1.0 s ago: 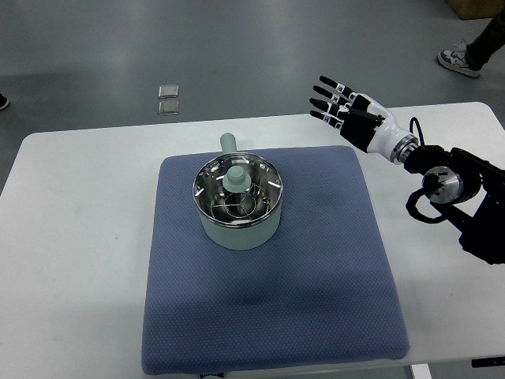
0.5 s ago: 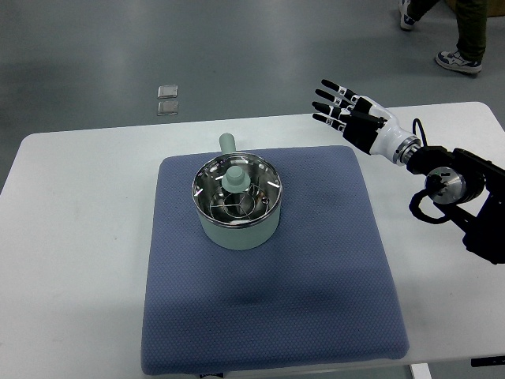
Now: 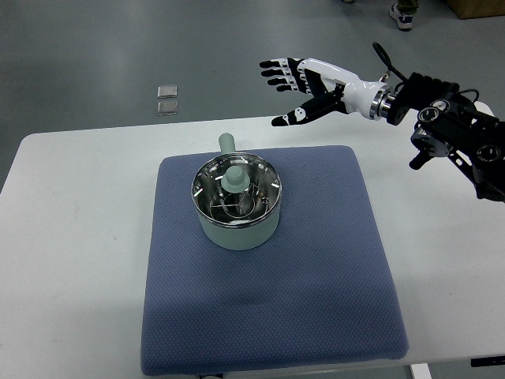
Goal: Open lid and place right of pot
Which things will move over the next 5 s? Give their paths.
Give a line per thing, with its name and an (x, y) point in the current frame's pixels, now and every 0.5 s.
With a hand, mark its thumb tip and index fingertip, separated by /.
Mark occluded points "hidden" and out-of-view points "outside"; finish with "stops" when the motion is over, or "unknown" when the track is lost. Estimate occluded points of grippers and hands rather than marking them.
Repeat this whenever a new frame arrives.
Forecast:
glass lid with green knob: (237, 187) (237, 187) (237, 187) (237, 187) (237, 186) (238, 184) (238, 182) (262, 184) (301, 187) (323, 198) (321, 198)
white and black robot hand: (273, 122)/(260, 65) (260, 171)/(199, 137) (252, 186)/(192, 170) (249, 181)/(203, 169) (247, 180)/(213, 175) (245, 178)/(218, 175) (244, 175)/(224, 175) (267, 169)/(251, 171) (304, 161)/(294, 164) (324, 158)/(315, 150) (322, 152)/(310, 113)

